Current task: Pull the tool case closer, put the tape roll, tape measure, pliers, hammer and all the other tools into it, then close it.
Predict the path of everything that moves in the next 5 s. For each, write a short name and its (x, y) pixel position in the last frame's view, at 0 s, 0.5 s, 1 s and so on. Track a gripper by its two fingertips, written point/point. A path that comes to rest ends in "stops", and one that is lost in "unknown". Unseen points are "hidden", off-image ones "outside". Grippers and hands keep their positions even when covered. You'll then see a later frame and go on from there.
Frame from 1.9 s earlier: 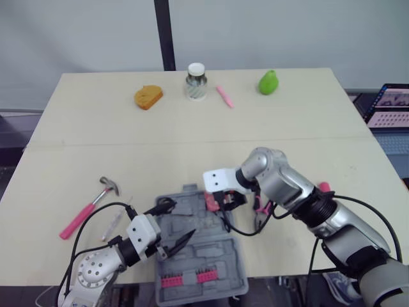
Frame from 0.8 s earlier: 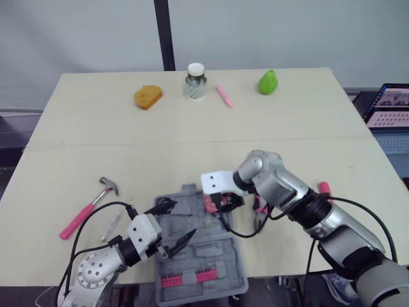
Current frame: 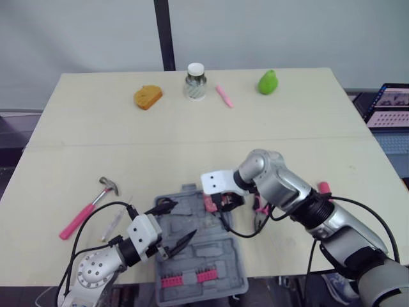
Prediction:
left gripper: (178, 203)/(197, 229) (179, 203)/(197, 230) (179, 203)/(197, 232) (178, 204)/(195, 232) (176, 204)/(194, 232) (175, 204)/(193, 232) (174, 204)/(192, 232) (174, 204)/(191, 232) (164, 195)/(183, 220) (90, 208)/(114, 227) (0, 227)/(31, 238)
right gripper: (212, 195)/(215, 210) (211, 189)/(214, 214) (212, 189)/(213, 212) (212, 189)/(212, 207) (211, 191)/(212, 204) (211, 194)/(211, 204) (210, 196)/(211, 203) (209, 196)/(209, 204) (214, 193)/(214, 201) (276, 195)/(269, 205) (353, 198)/(337, 211)

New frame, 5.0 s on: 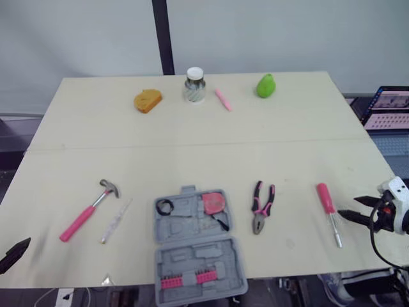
pink and black pliers: (262, 207) (260, 207) (259, 207) (263, 208) (263, 208) (263, 208) (263, 208) (263, 207) (262, 204) (259, 189) (217, 193)
left gripper: (0, 227)/(31, 238) (9, 218)/(39, 230) (18, 209)/(48, 221) (95, 198)/(118, 217) (174, 197)/(184, 227) (187, 198)/(195, 232) (199, 200)/(206, 236) (202, 201)/(208, 237) (203, 201)/(209, 237) (177, 197)/(189, 228) (136, 229)/(155, 257)
right gripper: (353, 198)/(337, 211) (350, 189)/(334, 202) (346, 179)/(331, 194) (298, 187)/(286, 204) (285, 201)/(263, 211) (276, 209)/(256, 217) (267, 217)/(249, 223) (266, 217)/(256, 220) (269, 215)/(262, 217) (271, 196)/(267, 201) (234, 189)/(233, 198)

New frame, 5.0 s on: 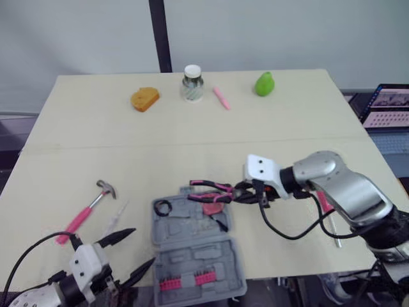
pink tape measure: (212, 203) (211, 203) (210, 203) hidden hidden (205, 203) stops
pink and black pliers: (217, 193) (196, 214) (189, 221) (185, 224) (183, 226) (179, 229) stops
clear tester screwdriver: (113, 223) (112, 223) (112, 223) (110, 224) (106, 227) stops
left gripper: (136, 229)/(155, 257) (130, 242)/(153, 272) (128, 240)/(152, 269) (127, 237)/(153, 264) (128, 234)/(154, 261) stops
right gripper: (234, 189)/(233, 198) (216, 210)/(216, 217) (208, 216)/(208, 223) (203, 219)/(204, 226) (200, 221)/(201, 228) (196, 223)/(198, 231) (189, 214)/(192, 231) (170, 195)/(176, 225) (166, 212)/(169, 223) (163, 219)/(165, 222) (162, 220)/(163, 223)

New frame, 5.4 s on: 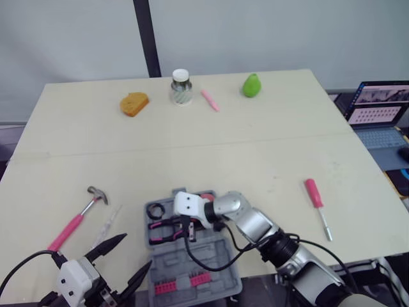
pink tape measure: (205, 204) (205, 204) (205, 205) (203, 205) (203, 205) (204, 205) (205, 205) (207, 203) (210, 202) (213, 199) (218, 192)
pink and black pliers: (179, 230) (179, 230) (179, 231) (177, 232) (177, 232) (178, 231) (179, 231) (181, 229) (184, 227) (187, 223) (192, 212)
grey tool case: (191, 250) (191, 250) (191, 251) (190, 251) (190, 251) (191, 251) (192, 251) (195, 249) (197, 247) (200, 243) (203, 232)
clear tester screwdriver: (105, 230) (106, 229) (106, 229) (104, 231) (105, 231) (105, 231) (106, 230) (108, 228) (111, 227) (114, 225) (118, 222)
left gripper: (127, 233)/(152, 260) (126, 229)/(151, 254) (111, 204)/(135, 227) (40, 208)/(69, 221) (15, 217)/(43, 227) (40, 225)/(60, 232) (139, 233)/(139, 235) (147, 237)/(148, 239) (155, 241)/(156, 242) (162, 241)/(163, 243) (168, 228)/(169, 230)
right gripper: (161, 221)/(162, 223) (168, 214)/(169, 217) (222, 186)/(219, 191) (324, 180)/(310, 196) (341, 182)/(324, 196) (322, 191)/(308, 201) (249, 212)/(249, 214) (241, 218)/(241, 220) (233, 224)/(234, 226) (228, 228)/(228, 230) (231, 220)/(232, 221)

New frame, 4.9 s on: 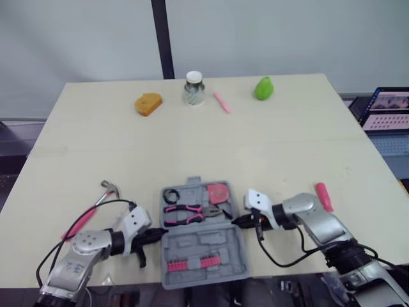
pink tape measure: (218, 193) (219, 186) (220, 182) (219, 180) (218, 182) (218, 182) (218, 182) (218, 182) (218, 182) (219, 182) (224, 183)
pink and black pliers: (192, 214) (194, 205) (193, 199) (192, 197) (192, 200) (192, 200) (192, 200) (192, 200) (192, 200) (192, 200) (197, 200)
grey tool case: (203, 234) (204, 224) (201, 218) (199, 216) (200, 218) (200, 219) (200, 219) (200, 219) (200, 219) (201, 219) (205, 218)
clear tester screwdriver: (118, 222) (118, 222) (113, 225) (109, 227) (109, 228) (109, 228) (109, 228) (109, 228) (109, 228) (110, 227) (115, 223)
left gripper: (167, 230)/(168, 232) (170, 220)/(171, 222) (168, 212)/(169, 214) (167, 209)/(168, 211) (167, 213)/(168, 215) (167, 213)/(168, 215) (167, 214)/(168, 216) (166, 214)/(166, 216) (141, 204)/(141, 206) (108, 194)/(109, 196) (75, 198)/(76, 200)
right gripper: (231, 221)/(232, 223) (232, 213)/(233, 214) (230, 209)/(231, 211) (229, 207)/(229, 209) (229, 209)/(229, 211) (229, 210)/(229, 212) (229, 210)/(229, 212) (229, 210)/(230, 212) (251, 198)/(251, 200) (277, 183)/(277, 185) (299, 175)/(299, 177)

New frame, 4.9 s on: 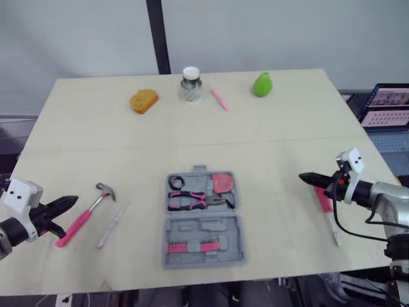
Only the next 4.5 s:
left gripper: (77, 196)/(78, 198) (62, 202)/(62, 204) (32, 213)/(45, 216) (23, 222)/(53, 229) (60, 217)/(87, 227) (94, 211)/(118, 225) (101, 211)/(124, 223) (104, 211)/(127, 223) (107, 212)/(129, 223) (110, 216)/(119, 220)
right gripper: (299, 175)/(299, 177) (314, 178)/(314, 180) (344, 187)/(337, 191) (337, 187)/(321, 200) (280, 175)/(275, 198) (230, 164)/(235, 196) (225, 162)/(230, 195) (224, 160)/(229, 193) stops

